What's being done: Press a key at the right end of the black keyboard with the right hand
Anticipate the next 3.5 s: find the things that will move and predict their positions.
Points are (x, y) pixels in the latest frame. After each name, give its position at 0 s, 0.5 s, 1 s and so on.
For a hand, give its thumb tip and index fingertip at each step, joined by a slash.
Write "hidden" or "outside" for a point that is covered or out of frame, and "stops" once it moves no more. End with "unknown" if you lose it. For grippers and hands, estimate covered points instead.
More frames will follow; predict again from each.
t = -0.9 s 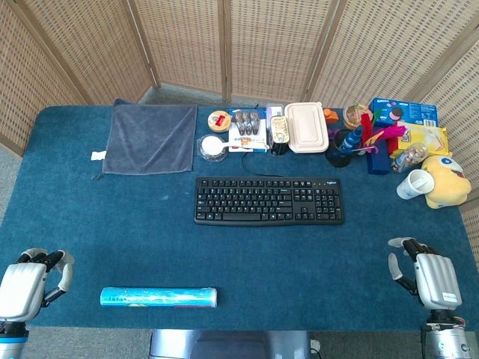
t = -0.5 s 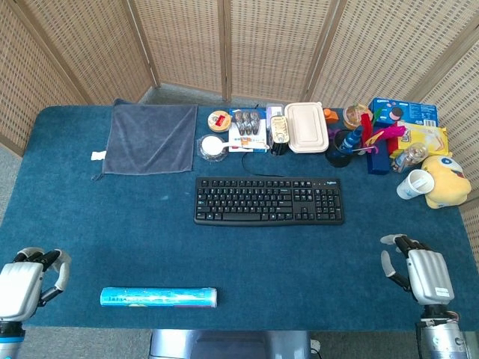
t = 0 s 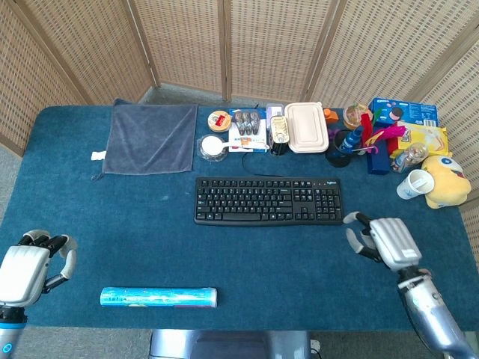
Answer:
left robot hand: (73, 252)/(76, 247) (79, 247)/(81, 243) (83, 245)/(85, 241) (82, 245)/(84, 242) (80, 245)/(82, 242) (79, 245)/(81, 242) (74, 252)/(76, 248) (62, 263)/(67, 259)
right robot hand: (348, 230)/(344, 221) (329, 221)/(330, 215) (317, 216)/(320, 213) (317, 216)/(321, 215) (319, 216)/(324, 216) (320, 216)/(326, 216) (342, 210)/(344, 206) (371, 235)/(369, 224)

